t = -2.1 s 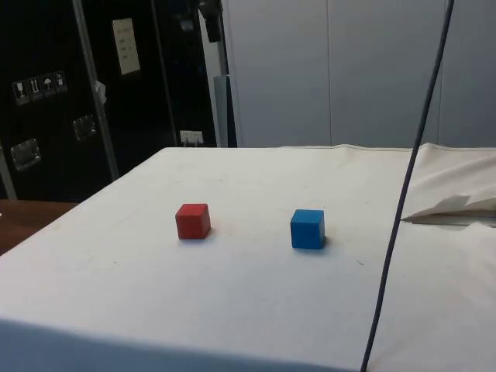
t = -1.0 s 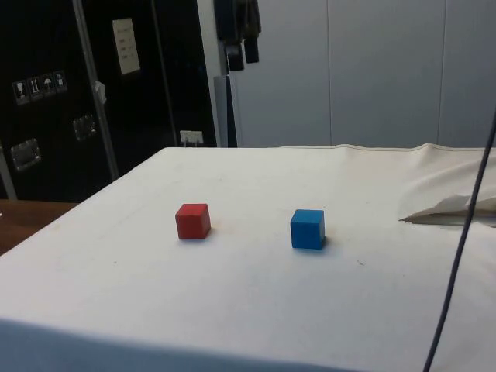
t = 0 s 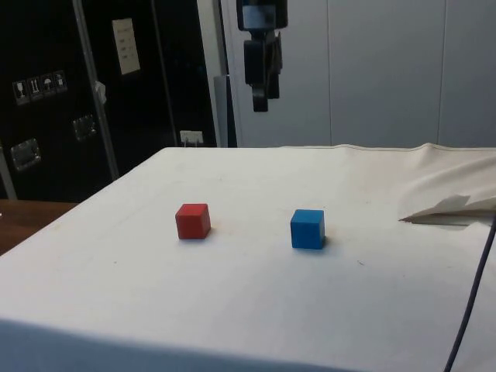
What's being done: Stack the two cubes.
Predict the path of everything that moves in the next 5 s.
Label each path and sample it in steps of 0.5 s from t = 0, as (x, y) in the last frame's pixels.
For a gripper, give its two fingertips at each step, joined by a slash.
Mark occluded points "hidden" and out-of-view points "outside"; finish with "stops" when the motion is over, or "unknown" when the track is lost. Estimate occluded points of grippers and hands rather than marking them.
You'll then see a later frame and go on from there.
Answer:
robot gripper: (260, 110)/(273, 97) (277, 133)/(288, 118) (284, 147)/(294, 131) (291, 161)/(300, 143) (298, 175)/(305, 156) (302, 188)/(308, 167) (302, 200)/(308, 179) (302, 211)/(309, 188) (304, 221)/(310, 198) (307, 230)/(312, 207) (309, 238)/(314, 216)

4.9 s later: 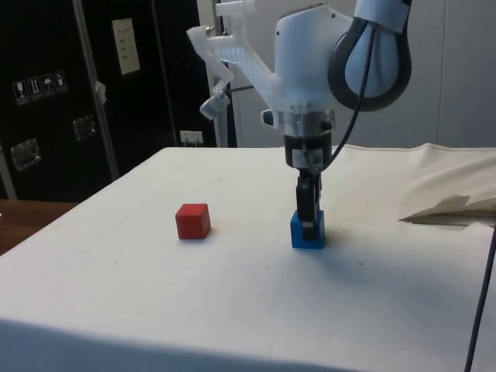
blue cube: (308, 229) (308, 228) (305, 224) (298, 205) (285, 188) (273, 177) (257, 164) (241, 152) (226, 147) (212, 146) (199, 146)
robot gripper: (309, 238)/(314, 215) (309, 237)/(313, 221) (306, 233)/(310, 217) (299, 215)/(303, 199) (287, 198)/(292, 183) (273, 186)/(280, 172) (257, 172)/(265, 159) (240, 160)/(250, 148) (225, 155)/(236, 143) (210, 154)/(222, 141) (197, 154)/(209, 142)

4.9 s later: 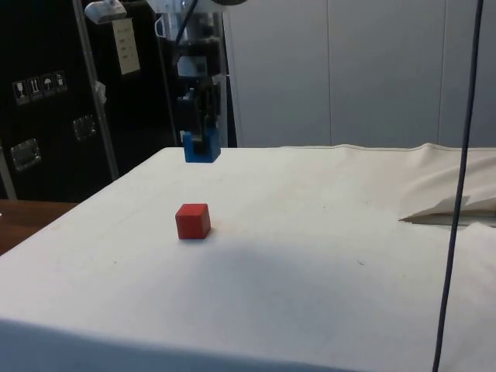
blue cube: (201, 145) (191, 153) (188, 167) (187, 178) (186, 188) (186, 193) (189, 195) stops
robot gripper: (199, 153)/(211, 140) (188, 160)/(201, 147) (186, 176)/(198, 162) (185, 186)/(197, 172) (184, 196)/(196, 181) (184, 202)/(196, 186) (187, 203)/(199, 188) (184, 203)/(201, 183) (180, 189)/(198, 170) (175, 172)/(195, 154) (170, 155)/(190, 138)

